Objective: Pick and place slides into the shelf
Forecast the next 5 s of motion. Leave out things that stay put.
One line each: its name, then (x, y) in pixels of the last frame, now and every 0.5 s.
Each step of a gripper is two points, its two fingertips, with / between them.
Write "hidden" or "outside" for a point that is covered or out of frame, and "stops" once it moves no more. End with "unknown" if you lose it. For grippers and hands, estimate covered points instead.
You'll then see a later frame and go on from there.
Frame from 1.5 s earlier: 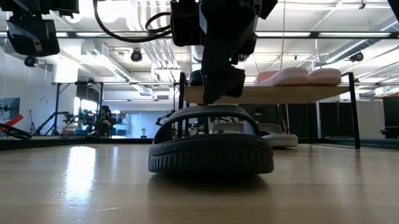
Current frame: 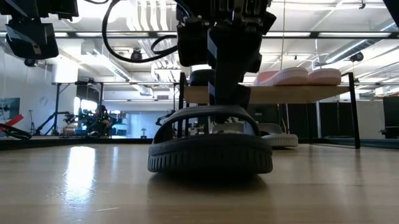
black slide sandal: (210, 143) (250, 120) (291, 98) (281, 92) (275, 106) (300, 117) (294, 129) (288, 141) stops
robot's left gripper: (41, 39)/(34, 15) (41, 39)/(34, 15) (41, 39)/(34, 15) (42, 47)/(35, 24) (43, 56)/(38, 35) (48, 43)/(40, 19) (48, 35)/(39, 10) (50, 38)/(41, 14) (52, 39)/(43, 15) (58, 43)/(52, 21) (63, 46)/(58, 25)
robot's right gripper: (222, 99)/(221, 121) (231, 107)/(229, 117) (261, 88)/(261, 88) (302, 50)/(302, 50) (245, 68)/(246, 69) (247, 106)/(248, 106) (239, 116)/(243, 119) (272, 104)/(301, 117) (283, 60)/(272, 56) (278, 101)/(262, 86) (262, 110)/(247, 94)

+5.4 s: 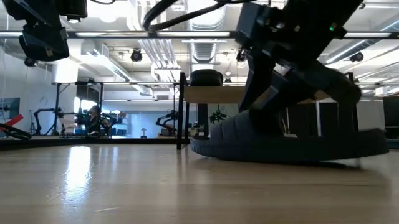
black slide sandal: (287, 139) (288, 121) (252, 7) (235, 37) (234, 64) (247, 72) (256, 78) stops
black slide sandal: (206, 78) (206, 78) (206, 78) (206, 78) (204, 78) (212, 78) (218, 78) stops
wooden shelf with black frame: (268, 103) (268, 103) (268, 103) (268, 103) (268, 103) (275, 103) (281, 103) stops
pink slide sandal: (282, 77) (282, 77) (282, 77) (282, 77) (282, 77) (290, 77) (296, 77) stops
pink slide sandal: hidden (318, 77) (318, 77) (318, 77) (318, 77) (326, 77) (332, 77) stops
robot's left gripper: (64, 47)/(59, 26) (64, 47)/(60, 26) (81, 40)/(78, 19) (104, 44)/(106, 28) (108, 47)/(111, 33) (107, 48)/(110, 34) (107, 48)/(110, 35) (107, 48)/(110, 34) (107, 48)/(110, 34) (107, 48)/(110, 34) (128, 12)/outside
robot's right gripper: (253, 122)/(243, 110) (248, 109)/(248, 109) outside (235, 33)/(235, 33) (233, 63)/(233, 63) (241, 64)/(241, 64) (244, 74)/(244, 74) (245, 75)/(245, 73) (255, 77)/(256, 74) (256, 56)/(257, 56) outside

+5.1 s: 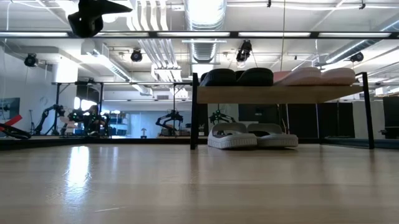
robot's left gripper: (130, 8)/outside outside outside (107, 17)/(104, 2) (104, 59)/(102, 47) (105, 79)/(106, 68) (105, 87)/(107, 76) (105, 90)/(107, 80) stops
robot's right gripper: outside outside outside outside (330, 32)/(329, 37) (326, 51)/(325, 56) stops

